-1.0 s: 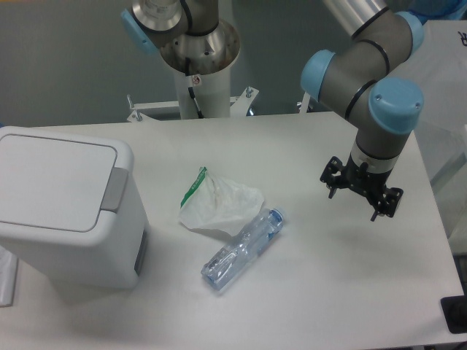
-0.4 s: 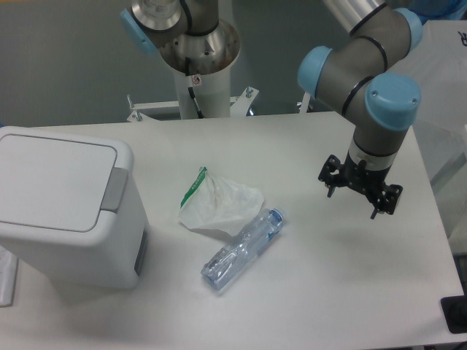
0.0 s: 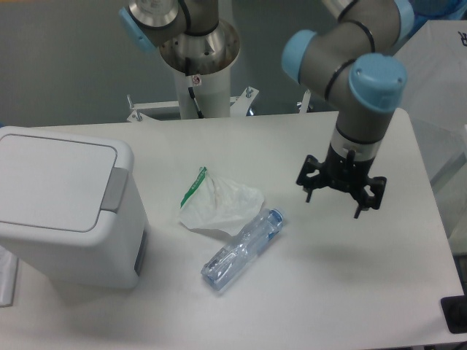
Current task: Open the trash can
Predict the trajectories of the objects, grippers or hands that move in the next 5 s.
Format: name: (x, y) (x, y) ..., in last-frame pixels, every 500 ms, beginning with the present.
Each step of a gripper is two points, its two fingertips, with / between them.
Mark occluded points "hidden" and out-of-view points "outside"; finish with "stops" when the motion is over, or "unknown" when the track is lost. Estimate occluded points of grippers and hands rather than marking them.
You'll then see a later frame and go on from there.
white trash can lid: (53, 182) (53, 182) (53, 182) (53, 182) (53, 182) (53, 182) (53, 182) (11, 153) (6, 149) stops
gripper: (356, 213)/(312, 198) (301, 217)/(252, 209) (237, 210)/(182, 204) (168, 209)/(113, 197) (170, 211)/(115, 199) (170, 209)/(117, 197) (171, 209)/(117, 197) (172, 209)/(119, 197) (238, 205)/(183, 199) (329, 228)/(279, 219) (380, 237)/(334, 220)

